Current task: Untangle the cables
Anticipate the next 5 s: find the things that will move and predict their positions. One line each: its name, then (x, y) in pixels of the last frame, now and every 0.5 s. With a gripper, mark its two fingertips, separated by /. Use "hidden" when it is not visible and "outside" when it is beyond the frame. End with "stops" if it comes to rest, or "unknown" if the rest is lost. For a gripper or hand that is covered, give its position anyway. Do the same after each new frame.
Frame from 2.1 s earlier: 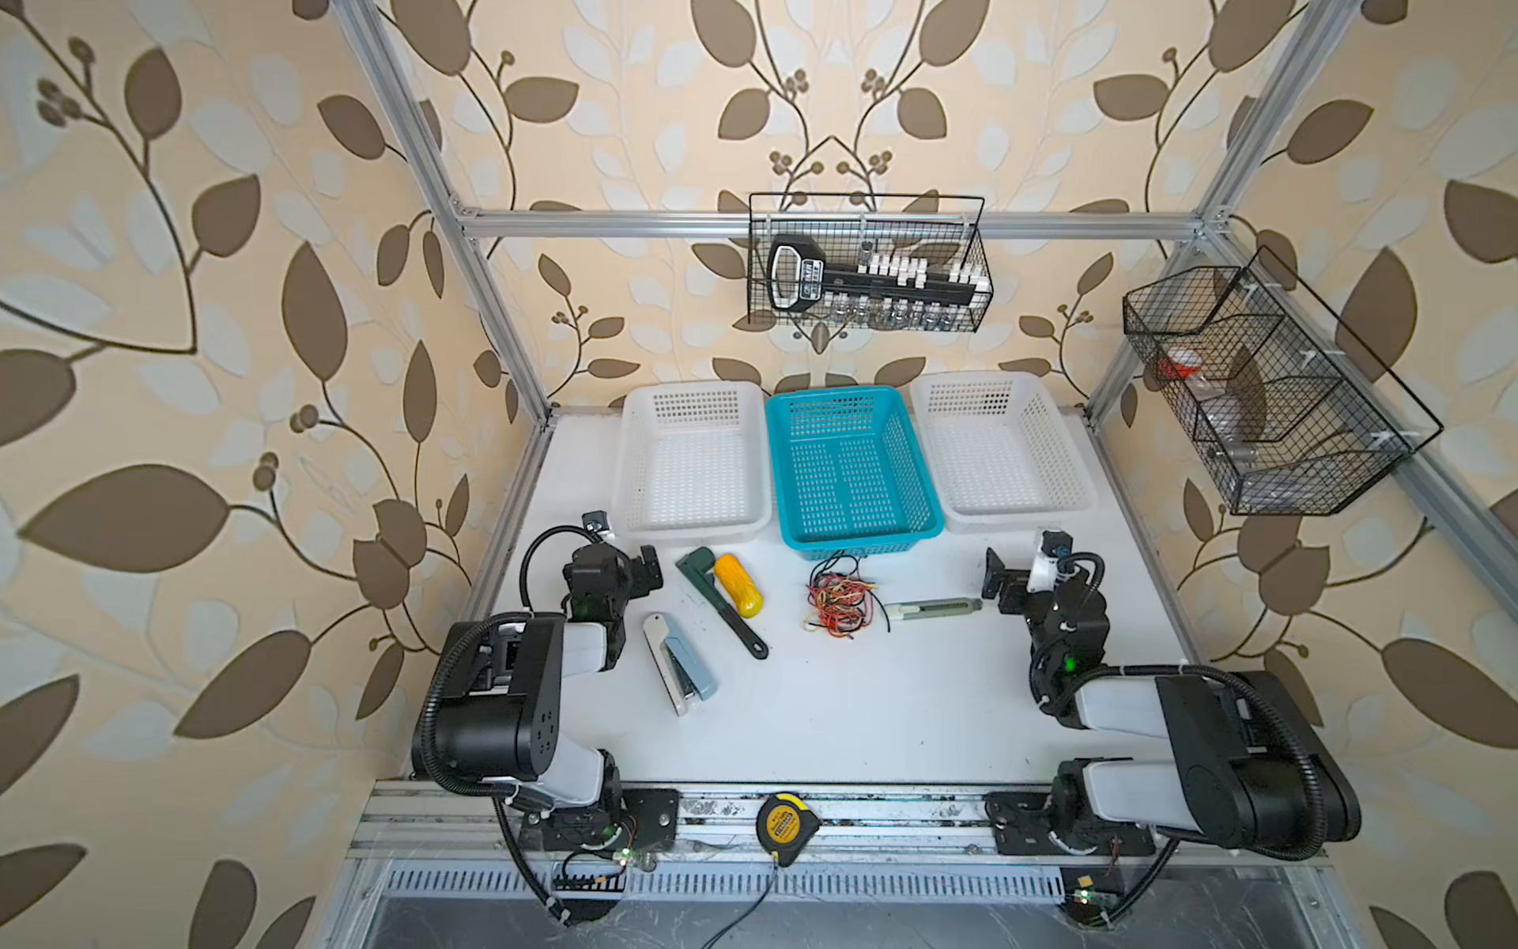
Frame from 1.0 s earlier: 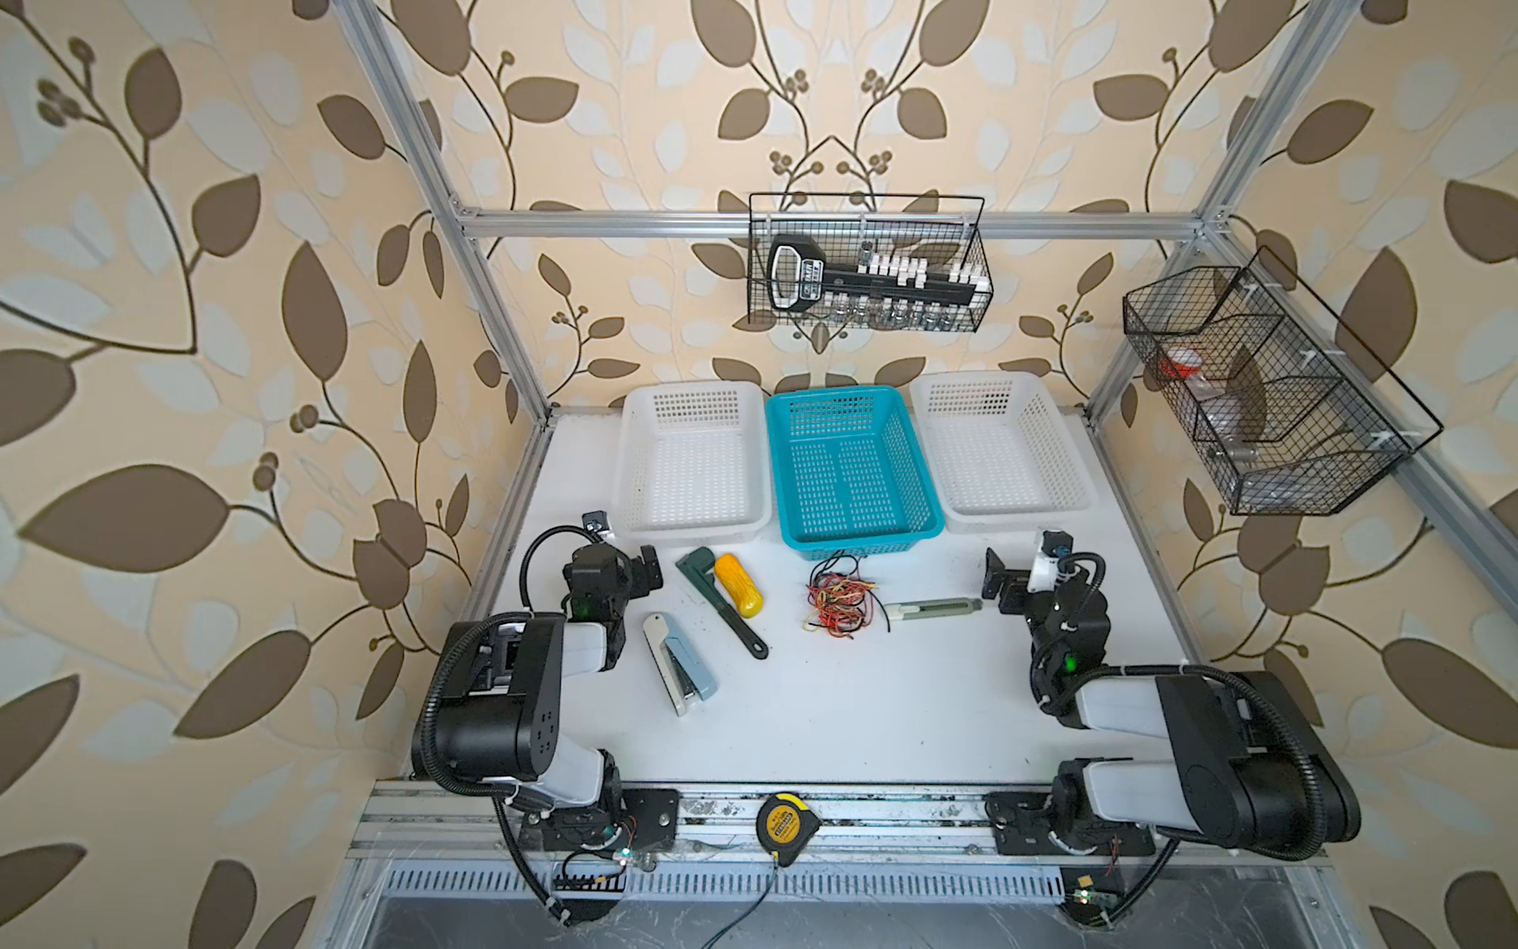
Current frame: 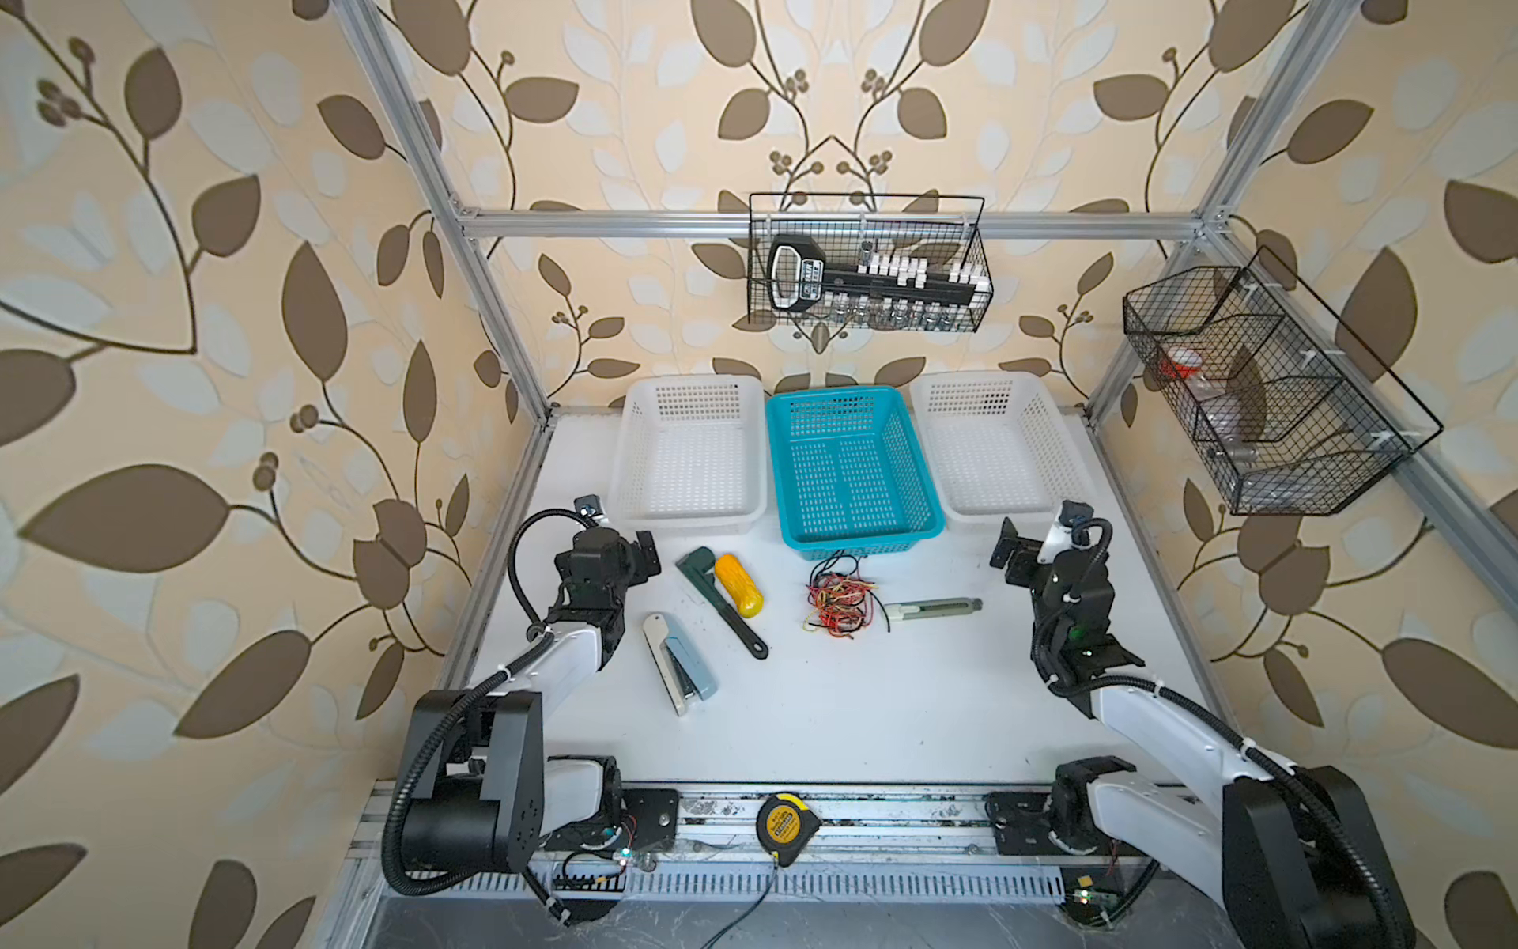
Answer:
left gripper: (602, 534)/(648, 531) (629, 520)/(669, 522) (712, 548)/(747, 558) (756, 567)/(786, 582) (763, 572)/(791, 585) (767, 572)/(793, 584) (769, 572)/(796, 584) (774, 572)/(802, 584) (777, 571)/(802, 584) (780, 570)/(802, 584) (790, 565)/(811, 581)
right gripper: (1006, 520)/(1046, 534) (1034, 529)/(1067, 550) (937, 574)/(965, 572) (865, 586)/(889, 573) (835, 584)/(859, 568) (825, 583)/(848, 568) (826, 576)/(842, 565) (832, 556)/(841, 551) (841, 571)/(850, 563) (850, 585)/(859, 576) (851, 588)/(861, 579)

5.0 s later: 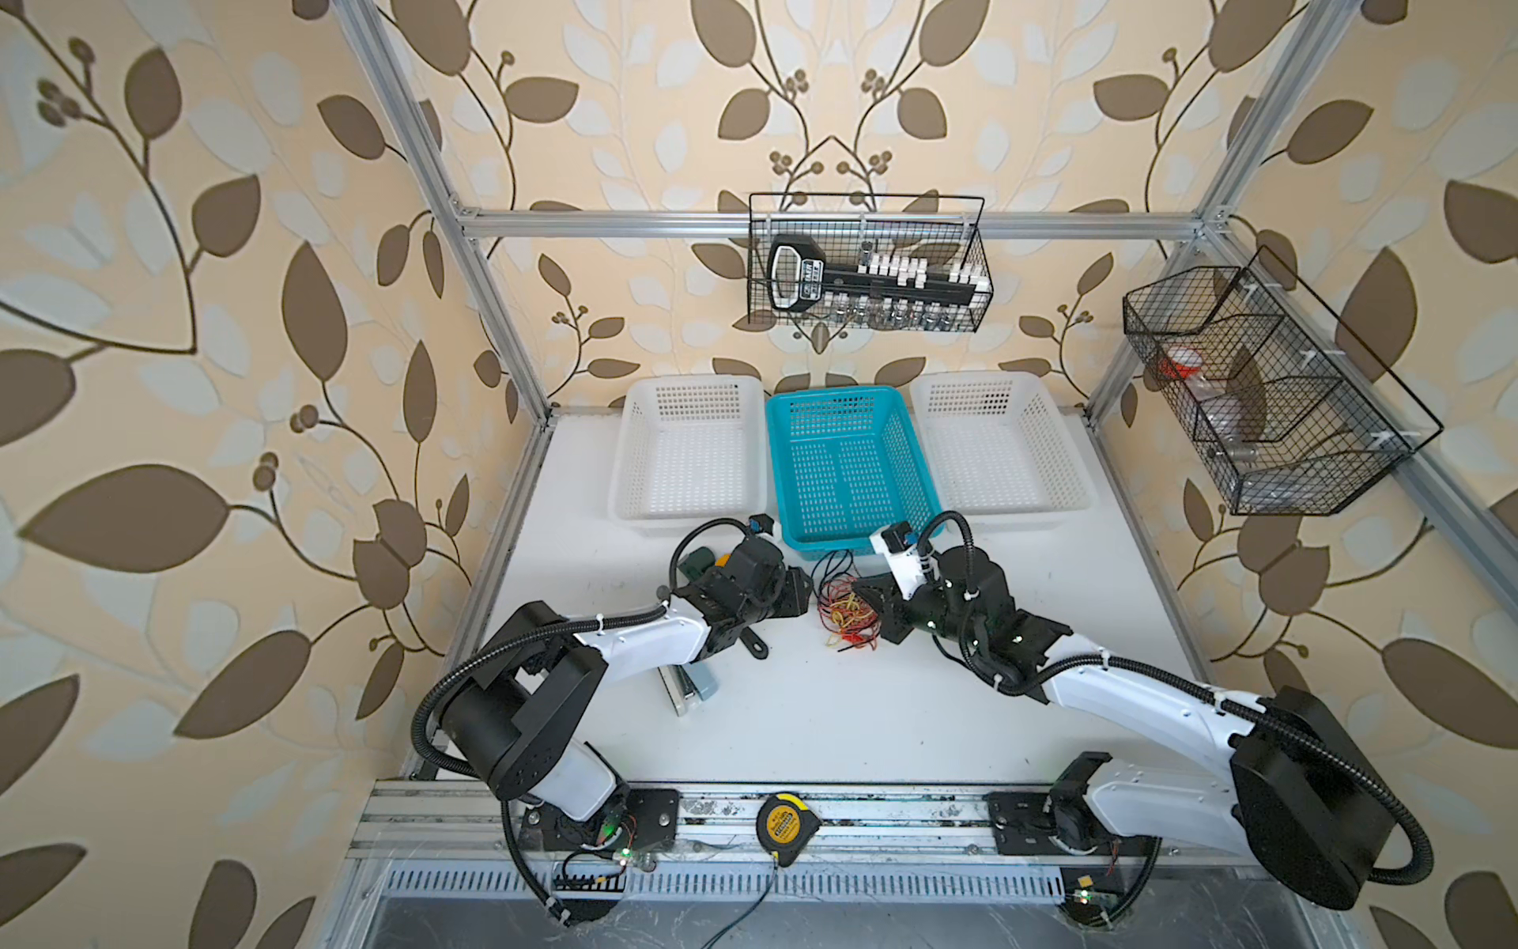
left gripper: (790, 565)/(811, 581) (804, 562)/(823, 579) (799, 562)/(818, 579) (800, 566)/(820, 582) (801, 569)/(822, 586) (804, 572)/(825, 589) (814, 575)/(835, 593) (833, 586)/(851, 604) (855, 600)/(869, 616) stops
right gripper: (851, 588)/(861, 579) (854, 586)/(863, 577) (863, 581)/(875, 572) (874, 580)/(887, 572) (885, 580)/(899, 572) (892, 581)/(906, 574) (884, 586)/(899, 578) (887, 587)/(904, 577) (893, 591)/(910, 581) (882, 582)/(898, 572) (862, 568)/(878, 559)

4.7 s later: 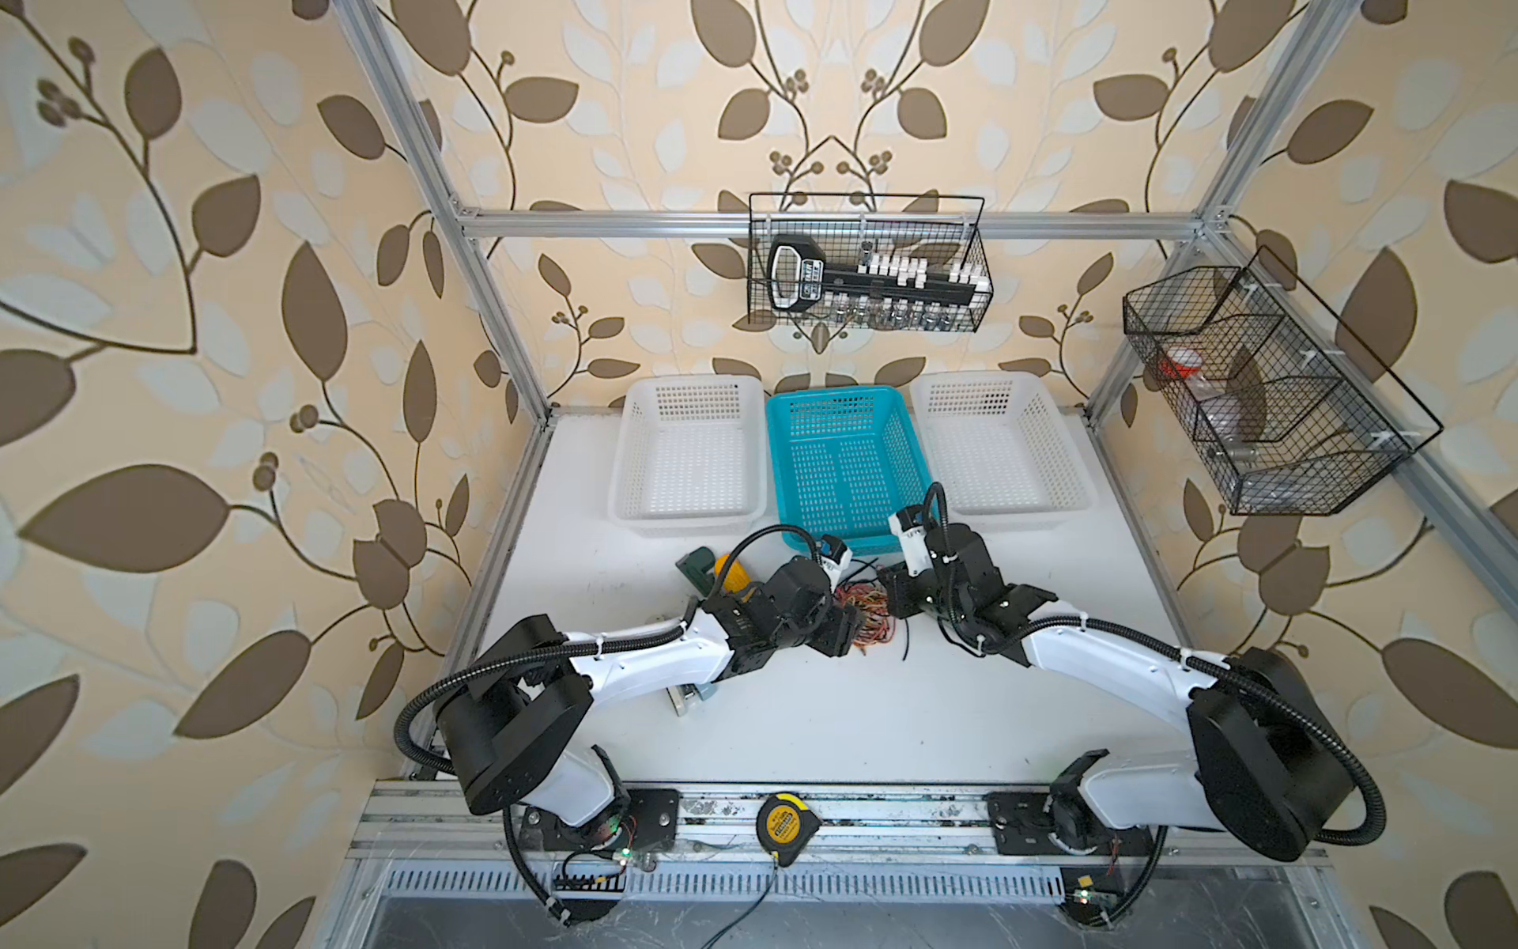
black cable: (870, 593) (870, 591) (868, 589) (864, 588) (858, 584) (847, 584) (823, 591) (838, 590) (871, 585) (884, 580) (890, 559)
black cable: (863, 600) (861, 598) (860, 597) (856, 595) (848, 594) (836, 598) (813, 607) (825, 614) (851, 619) (861, 617) (827, 598)
red and yellow cable bundle: (866, 614) (861, 610) (861, 610) (859, 609) (851, 604) (838, 609) (817, 615) (829, 620) (855, 624) (862, 626) (825, 603)
left gripper: (854, 607)/(863, 617) (854, 610)/(859, 617) (850, 606)/(855, 613) (845, 602)/(850, 609) (836, 594)/(841, 601) (820, 597)/(825, 604) (801, 610)/(806, 617) (815, 612)/(819, 619) (841, 610)/(843, 617) (848, 610)/(850, 617) (807, 591)/(811, 598)
right gripper: (875, 574)/(892, 565) (854, 565)/(868, 555) (858, 563)/(868, 556) (868, 561)/(875, 556) (910, 556)/(917, 551) (916, 563)/(929, 557) (911, 561)/(932, 554) (903, 568)/(925, 558) (896, 579)/(914, 565) (906, 567)/(915, 555) (937, 545)/(942, 538)

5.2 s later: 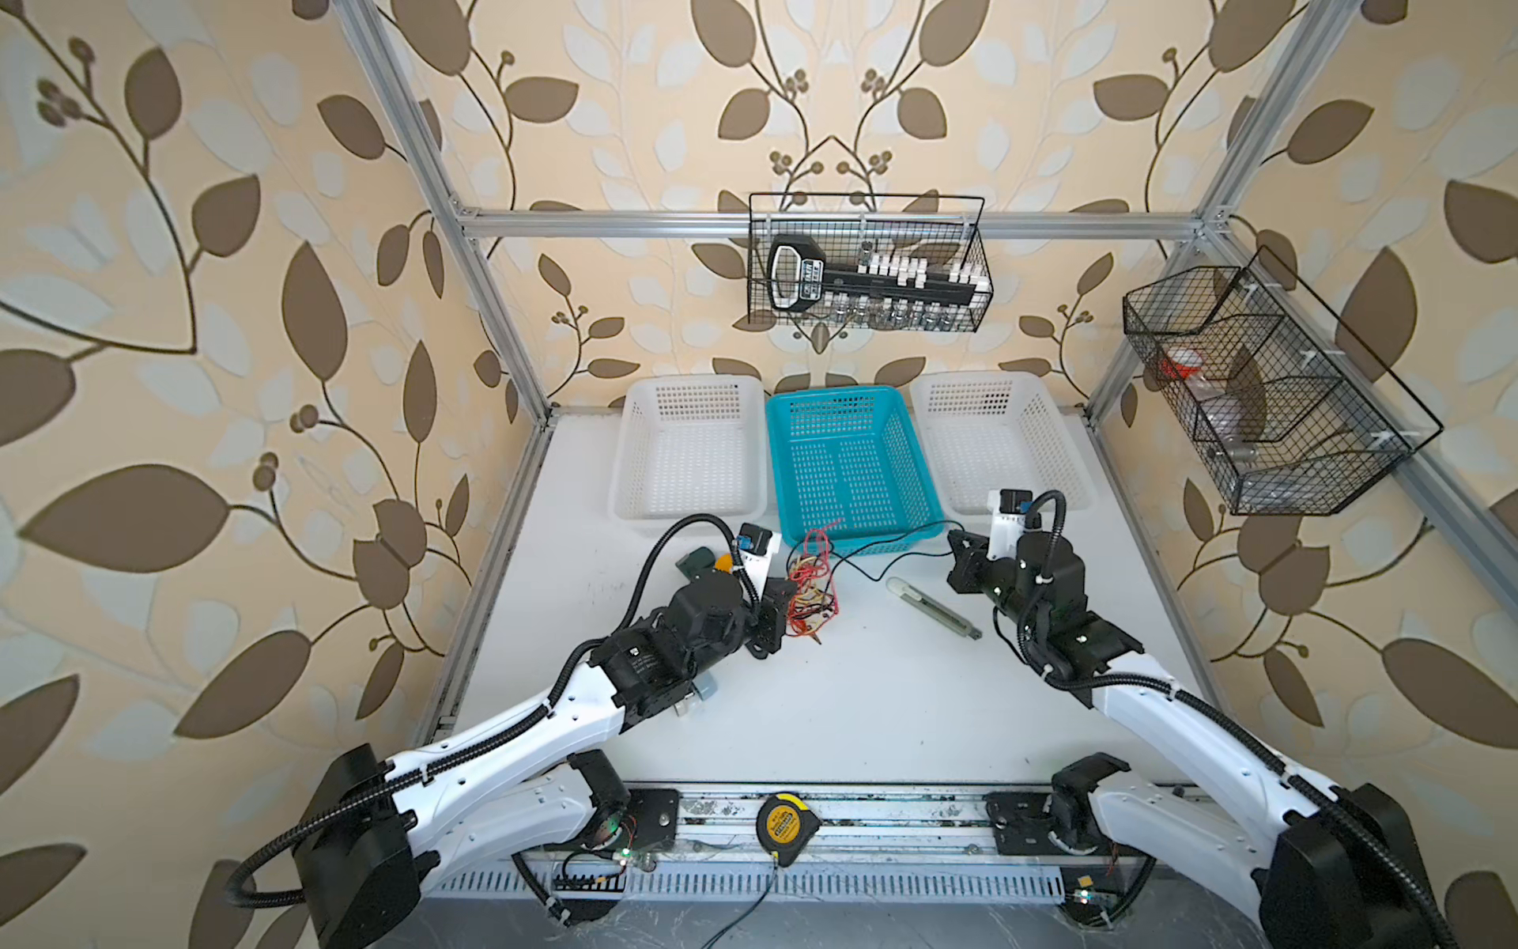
black cable: (892, 550) (930, 550) (984, 550) (940, 539) (916, 475) (920, 403) (893, 432) (885, 430) (909, 383) (882, 419) (876, 463)
black cable: (811, 591) (785, 598) (771, 598) (780, 598) (788, 601) (794, 603) (795, 603) stops
red and yellow cable bundle: (809, 593) (780, 605) (768, 603) (777, 605) (793, 611) (801, 614) (802, 614) stops
left gripper: (790, 584)/(795, 591) (761, 600)/(766, 607) (752, 595)/(757, 603) (763, 598)/(768, 605) (772, 602)/(777, 609) (778, 605)/(782, 612) (778, 605)/(783, 612) (782, 605)/(787, 612) (785, 605)/(790, 612) stops
right gripper: (949, 536)/(953, 531) (1010, 541)/(1015, 536) (1067, 541)/(1072, 536) (1012, 508)/(1017, 503) (988, 422)/(993, 417) (993, 327)/(1000, 322) (940, 344)/(944, 340) (924, 346)/(928, 342) (967, 300)/(974, 295) (924, 350)/(931, 345) (896, 431)/(903, 426)

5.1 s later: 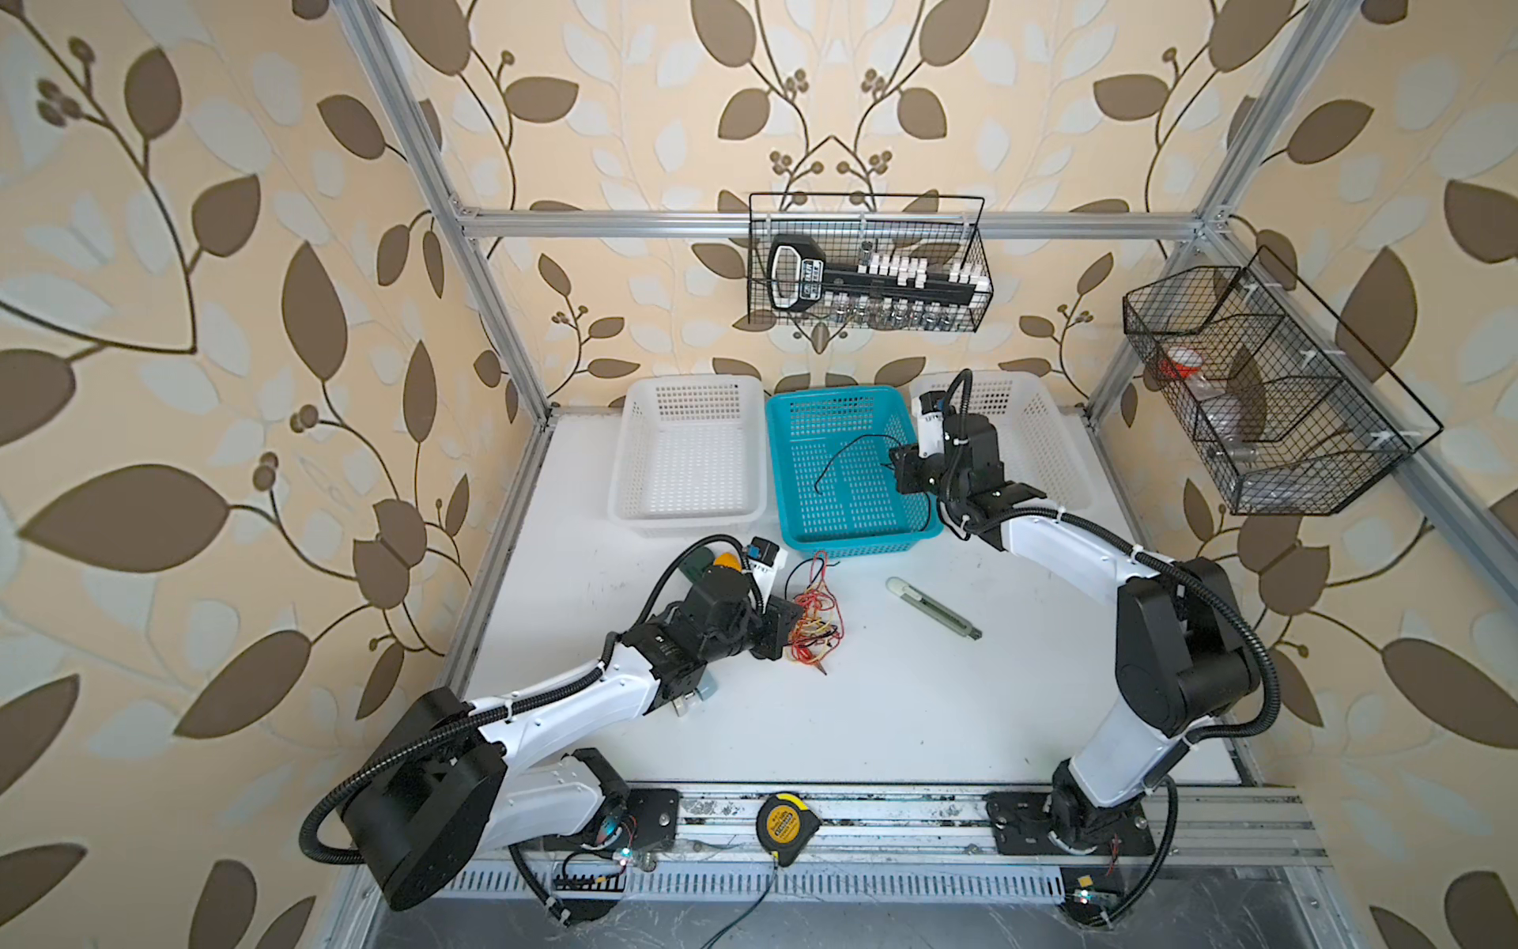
black cable: (875, 475) (854, 464) (842, 461) stops
black cable: (809, 605) (814, 606) (822, 609) (826, 608) (830, 605) (830, 606) (847, 599) (889, 577) (931, 555) (954, 546) (964, 525)
right gripper: (889, 453)/(897, 448) (887, 469)/(909, 459) (885, 495)/(910, 486) (881, 521)/(904, 509) (875, 546)/(897, 531) (859, 562)/(873, 551) (875, 559)/(884, 550) (941, 527)/(948, 520) (1007, 495)/(1012, 490) (1026, 489)/(1031, 484) (1026, 474)/(1031, 469)

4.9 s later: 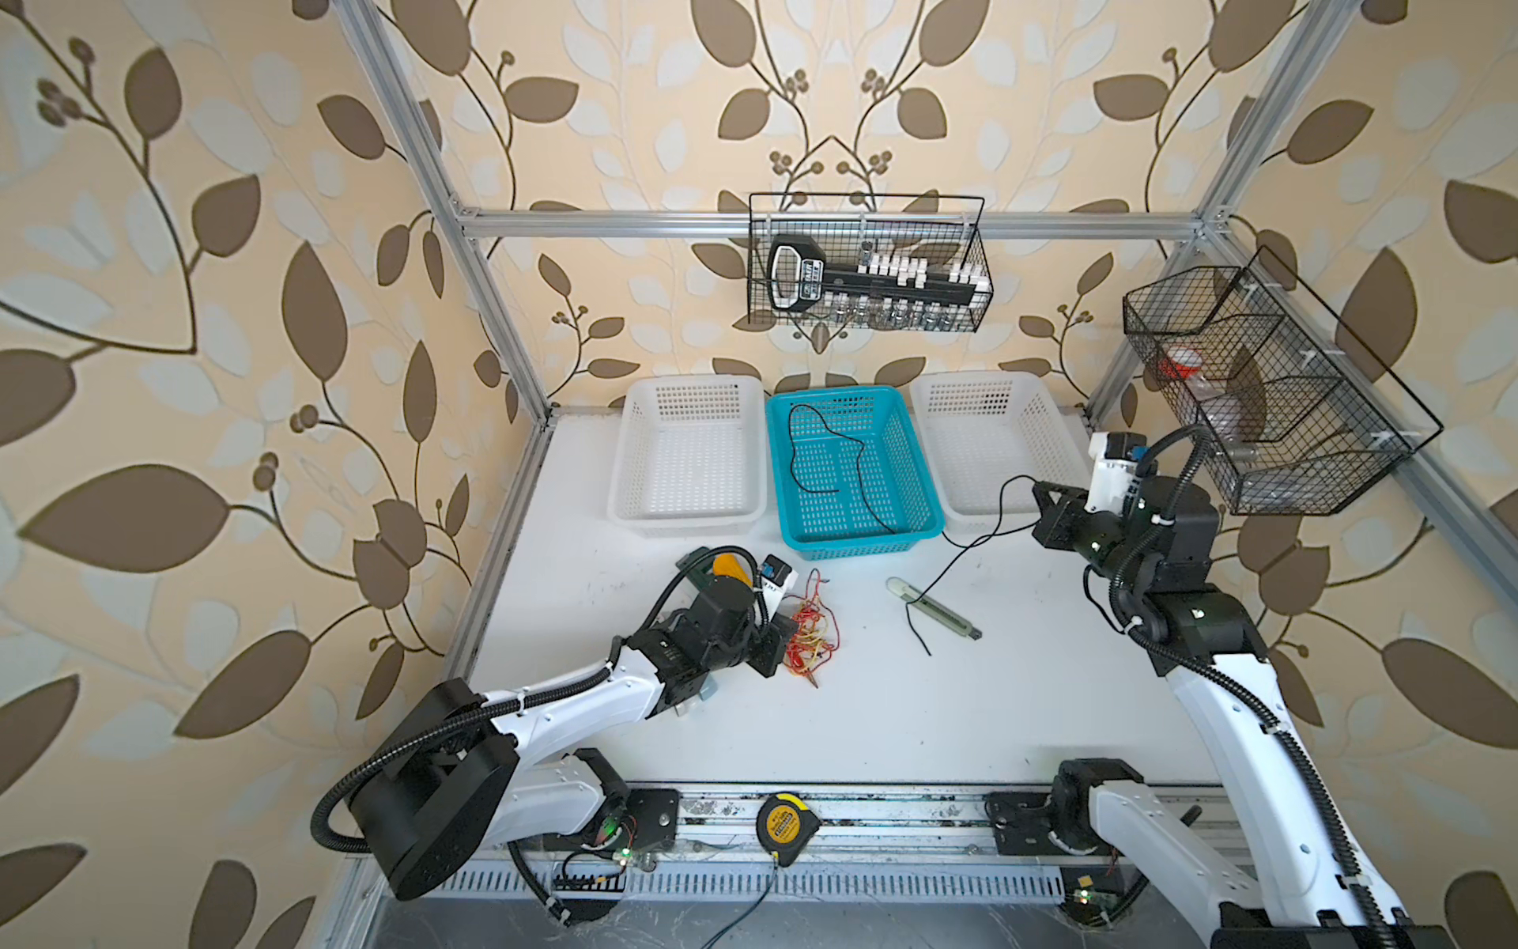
black cable: (968, 541) (949, 460) (908, 427) (878, 439) (872, 469) (867, 498) (863, 522) stops
red and yellow cable bundle: (809, 636) (821, 636) (825, 638) (828, 638) (829, 637) (831, 637) (834, 633) (840, 619) stops
left gripper: (792, 622)/(797, 629) (806, 619)/(811, 626) (813, 619)/(818, 626) (818, 622)/(821, 629) (819, 620)/(821, 627) (820, 618)/(822, 625) (822, 615)/(825, 622) (830, 605)/(832, 612) (837, 595)/(840, 603) (832, 600)/(835, 607) (823, 603)/(825, 610)
right gripper: (1032, 489)/(1036, 484) (1003, 413)/(1010, 408) (968, 349)/(975, 344) (916, 375)/(923, 370) (911, 408)/(924, 402) (907, 441)/(924, 435) (902, 487)/(924, 479) (894, 584)/(918, 572) (866, 610)/(882, 598) (868, 605)/(875, 600) (878, 605)/(885, 600)

